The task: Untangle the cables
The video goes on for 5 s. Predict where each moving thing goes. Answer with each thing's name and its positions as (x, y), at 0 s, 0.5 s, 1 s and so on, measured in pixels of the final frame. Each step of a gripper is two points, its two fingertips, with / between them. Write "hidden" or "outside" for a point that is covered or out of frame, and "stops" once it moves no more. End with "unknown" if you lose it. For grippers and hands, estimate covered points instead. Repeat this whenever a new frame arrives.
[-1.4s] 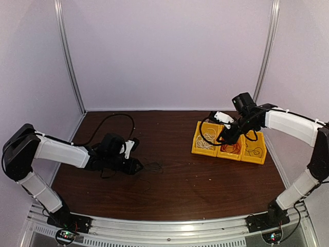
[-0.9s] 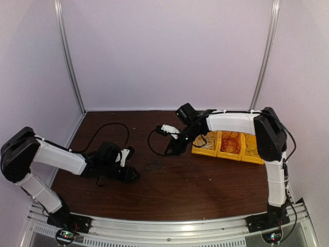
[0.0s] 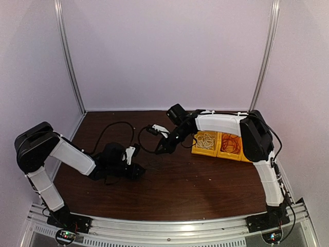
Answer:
thin black cable: (153, 167) (160, 135) (194, 96) (235, 91) (257, 96) (264, 98) (265, 104) (262, 118) (255, 141) (252, 146) (252, 146)
robot's left gripper: (143, 171)/(145, 171) (145, 171)/(145, 171) (145, 166)/(150, 169) (147, 161)/(152, 163) (148, 161)/(154, 164) (148, 161)/(153, 164) (148, 161)/(153, 164) (147, 162)/(152, 164) (146, 163)/(151, 165) (146, 164)/(151, 166) (140, 162)/(149, 165)
robot's right gripper: (156, 153)/(156, 153) (165, 106)/(165, 106) (204, 80)/(204, 80) (246, 70)/(246, 70) (267, 81)/(267, 81) (273, 85)/(273, 85) (276, 83)/(276, 83) (272, 104)/(272, 104) (262, 131)/(262, 131) (252, 145)/(253, 145) (255, 136)/(263, 134)

